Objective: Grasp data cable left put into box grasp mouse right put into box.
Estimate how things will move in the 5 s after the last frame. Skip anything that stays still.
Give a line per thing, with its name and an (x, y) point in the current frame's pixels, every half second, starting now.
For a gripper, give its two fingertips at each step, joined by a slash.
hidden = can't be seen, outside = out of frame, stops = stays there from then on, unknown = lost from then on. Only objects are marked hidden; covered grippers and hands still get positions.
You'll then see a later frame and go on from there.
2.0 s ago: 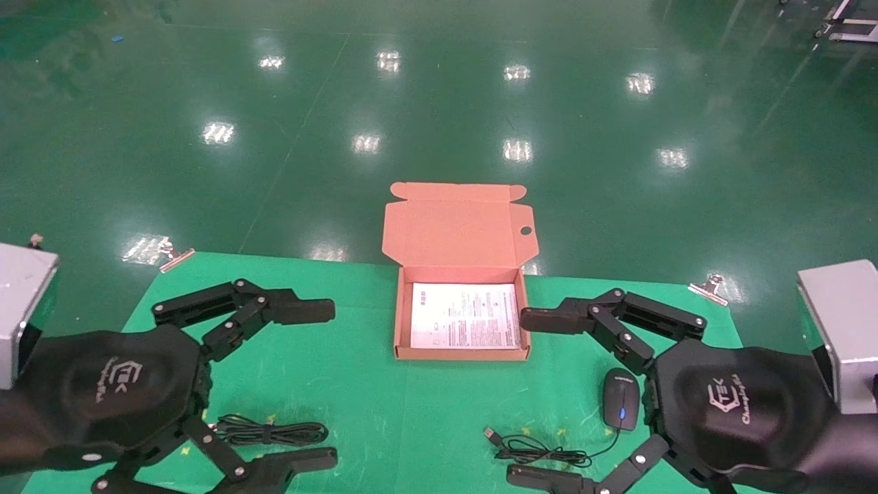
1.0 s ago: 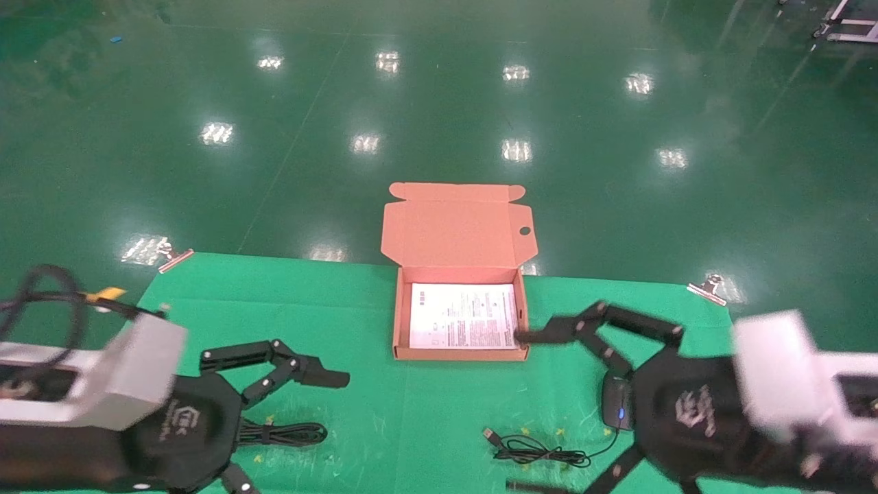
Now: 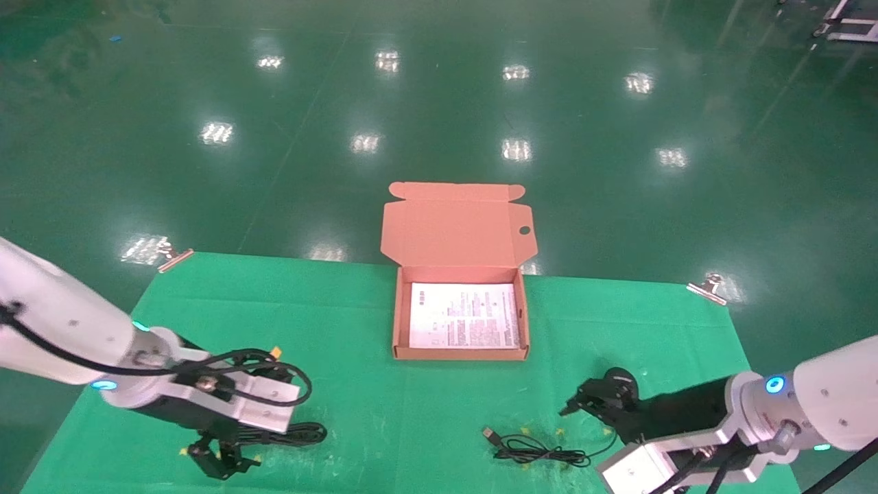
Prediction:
black coiled data cable: (269, 432) (269, 432) (269, 432) (269, 432) (269, 432) (270, 434) (271, 418) (270, 313) (311, 169) (314, 132) (287, 231)
black wired mouse: (620, 398) (620, 398) (620, 398) (620, 398) (620, 398) (620, 398) (622, 384) (604, 281) (496, 103) (479, 130) (463, 184)
robot's left gripper: (259, 472)/(284, 409) (277, 468)/(287, 410) (271, 469)/(278, 414) (264, 468)/(271, 414) (267, 464)/(272, 418) (270, 455)/(274, 429) (271, 440)/(272, 431) (276, 318)/(276, 311) (309, 174)/(309, 167) (312, 132)/(311, 125) (283, 233)/(282, 228)
robot's right gripper: (606, 487)/(569, 426) (590, 492)/(562, 432) (576, 487)/(554, 429) (576, 487)/(556, 432) (573, 483)/(555, 436) (566, 472)/(556, 447) (566, 439)/(563, 431) (589, 206)/(589, 202) (504, 16)/(504, 9) outside (443, 93)/(443, 88)

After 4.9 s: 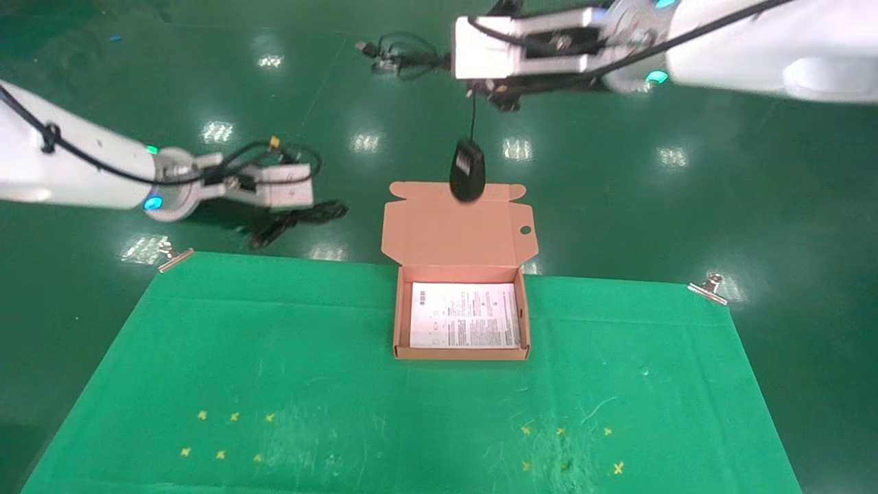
black coiled data cable: (295, 221) (254, 270) (222, 297) (229, 310) (298, 329) (351, 306) (405, 283) (446, 274) (452, 301) stops
black wired mouse: (468, 170) (442, 239) (444, 308) (429, 329) (438, 333) stops
robot's left gripper: (291, 216)/(291, 210) (248, 275)/(247, 269) (208, 306)/(208, 301) (217, 322)/(217, 316) (309, 326)/(309, 321) (396, 284)/(397, 279) (439, 268)/(439, 263) (443, 267)/(443, 259) (439, 204)/(439, 180) (437, 202)/(432, 156) (437, 256)/(419, 201)
robot's right gripper: (448, 66)/(447, 60) (433, 177)/(433, 173) (426, 246)/(426, 242) (452, 281)/(452, 276) (475, 257)/(476, 242) (545, 218)/(551, 183) (570, 211)/(581, 162) (571, 211)/(582, 160) (573, 160)/(585, 103) (550, 158)/(562, 101) (495, 227)/(517, 176)

